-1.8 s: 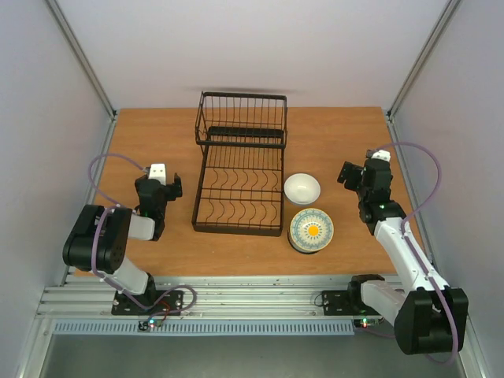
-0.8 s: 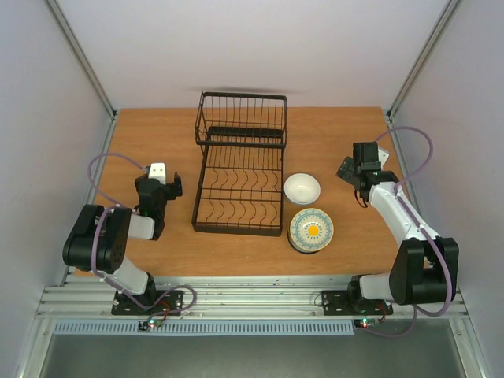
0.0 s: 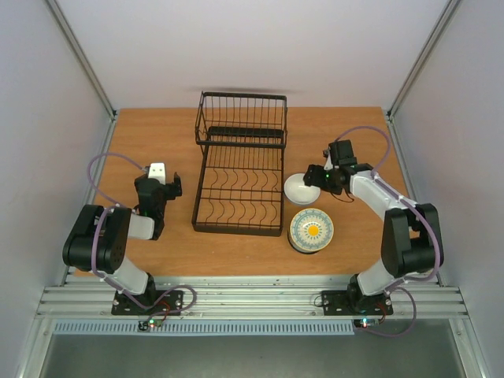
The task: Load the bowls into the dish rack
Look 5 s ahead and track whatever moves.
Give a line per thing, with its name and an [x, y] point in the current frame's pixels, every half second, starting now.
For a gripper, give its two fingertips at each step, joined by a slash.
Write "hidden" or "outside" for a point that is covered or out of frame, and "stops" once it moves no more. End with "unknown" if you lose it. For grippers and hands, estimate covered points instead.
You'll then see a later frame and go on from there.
white bowl: [302, 189] [300, 189] [299, 183] [280, 171] [253, 185] [232, 197] [220, 201] [213, 205] [209, 205] [207, 202] [205, 202]
robot's left gripper: [147, 173]/[175, 173] [147, 173]/[175, 173] [146, 173]/[175, 172] [150, 173]/[170, 172] [166, 144]/[173, 146] [200, 179]/[207, 185] [206, 192]/[213, 198] [204, 191]/[206, 192] [210, 199]/[211, 200] [205, 195]/[206, 195] [207, 197]/[207, 197]
robot's right gripper: [300, 180]/[318, 178] [298, 188]/[308, 187] [305, 186]/[306, 185] [295, 162]/[297, 161] [256, 181]/[258, 180] [238, 189]/[240, 187] [227, 189]/[228, 187] [219, 191]/[221, 188] [215, 210]/[234, 185] [210, 230]/[223, 202] [205, 229]/[217, 199]

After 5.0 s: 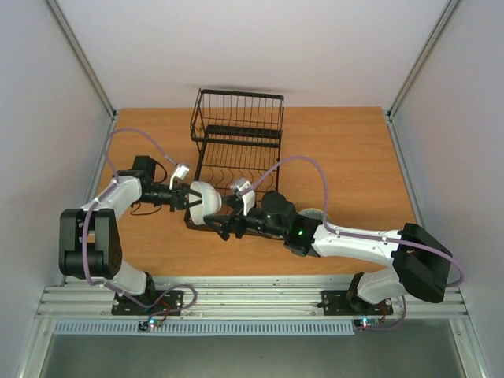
white bowl: [205, 202] [204, 202] [202, 203] [203, 204] [202, 199] [200, 192] [201, 195] [200, 197] [199, 198] [199, 199] [202, 202]
robot's left gripper: [207, 197]/[207, 197] [206, 195]/[206, 196] [206, 198]/[206, 198] [206, 197]/[205, 198] [200, 188]/[201, 189] [197, 184]/[198, 185] [200, 187]/[200, 187] [199, 187]/[200, 188] [199, 188]/[200, 189] [199, 188]/[199, 189] [196, 183]/[200, 188]
robot's right gripper: [205, 228]/[217, 199] [203, 225]/[216, 197] [198, 227]/[209, 200] [198, 224]/[211, 199] [208, 205]/[216, 191] [224, 198]/[232, 185] [219, 207]/[235, 184] [206, 209]/[216, 193] [203, 208]/[210, 196] [203, 208]/[210, 196] [205, 212]/[212, 200]

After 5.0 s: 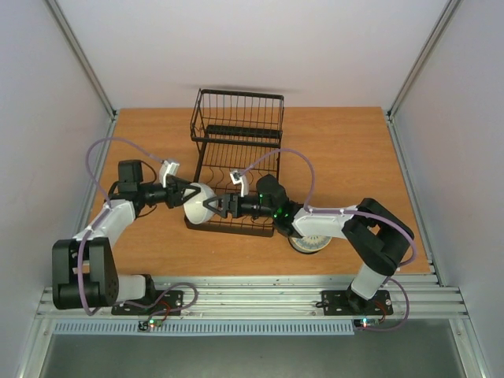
white bowl: [200, 204] [225, 176] [240, 170] [244, 160] [254, 154] [260, 157] stops
robot's left gripper: [196, 184]/[200, 188] [187, 177]/[194, 182] stops
robot's right gripper: [205, 212]/[211, 200] [212, 191]/[226, 174] [230, 187]/[240, 168] [234, 171]/[237, 154] [244, 165]/[246, 148] [249, 170]/[255, 149] [237, 183]/[247, 159] [262, 185]/[278, 170] [314, 210]/[326, 204] [320, 218]/[331, 213] [317, 220]/[324, 217]

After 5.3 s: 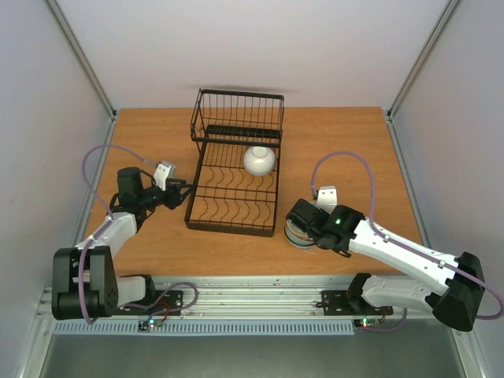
yellow and blue patterned bowl: [307, 224] [308, 225] [309, 226] [311, 221] [297, 208] [259, 198] [232, 191] [224, 192] [221, 197] [220, 201] [218, 204]
robot's left gripper: [186, 180]/[193, 185] [186, 181]/[193, 185] [186, 181]/[193, 185] [186, 181]/[193, 185] [186, 179]/[193, 184] [192, 179]/[198, 185] [206, 188]/[211, 194] [208, 189]/[213, 195] [209, 190]/[209, 191] [209, 192]/[209, 192] [209, 199]/[209, 199]
robot's right gripper: [321, 218]/[322, 218] [323, 221]/[323, 221] [320, 225]/[320, 225] [320, 215]/[320, 215] [300, 198]/[300, 198] [257, 186]/[257, 186] [230, 178]/[230, 178] [221, 179]/[221, 179] [219, 182]/[219, 182] [218, 199]/[232, 179] [219, 214]/[231, 189]

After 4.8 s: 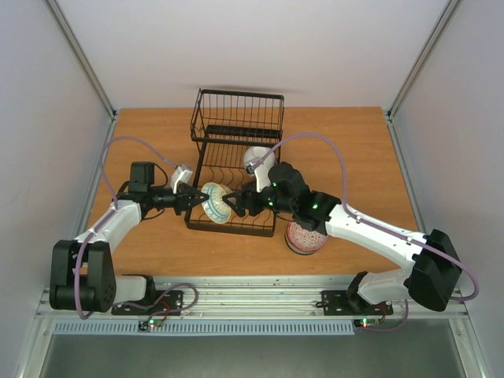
yellow and blue patterned bowl: [217, 202] [218, 207] [218, 209] [220, 200] [221, 190] [223, 180] [226, 168] [229, 155] [230, 150] [229, 152] [229, 154]
robot's left gripper: [209, 195]/[209, 195] [209, 199]/[209, 200] [209, 199]/[209, 200] [209, 200]/[209, 200] [194, 183]/[200, 188] [181, 174]/[189, 179] [177, 174]/[185, 177] [183, 176]/[191, 180] stops
robot's right gripper: [222, 206]/[236, 184] [219, 218]/[231, 194] [219, 224]/[228, 203] [219, 220]/[225, 205] [223, 202]/[234, 186] [214, 196]/[219, 177] [215, 179]/[216, 162] [224, 162]/[226, 146] [226, 160]/[227, 143] [224, 170]/[228, 146] [226, 188]/[237, 162]

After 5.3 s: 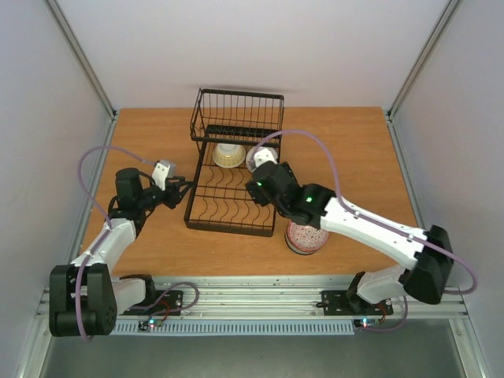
pink floral patterned bowl: [307, 232] [307, 232] [307, 232] [306, 230] [309, 228] [280, 204] [232, 194] [211, 202] stops
robot's left gripper: [185, 177]/[192, 181] [186, 178]/[192, 183] [186, 179]/[193, 183] [186, 180]/[193, 184] [186, 180]/[193, 184] [189, 183]/[195, 187] [193, 184]/[198, 190] [193, 186]/[198, 191] [193, 185]/[198, 190] [195, 188]/[196, 188] [201, 194]/[201, 194]
robot's right gripper: [249, 185]/[266, 165] [306, 210]/[322, 203] [318, 226]/[328, 223] [321, 228]/[322, 228] [323, 224]/[323, 224] [289, 195]/[289, 195] [238, 181]/[238, 181] [218, 189]/[218, 188] [215, 183]/[215, 183] [210, 184]/[211, 183] [224, 189]/[242, 170]

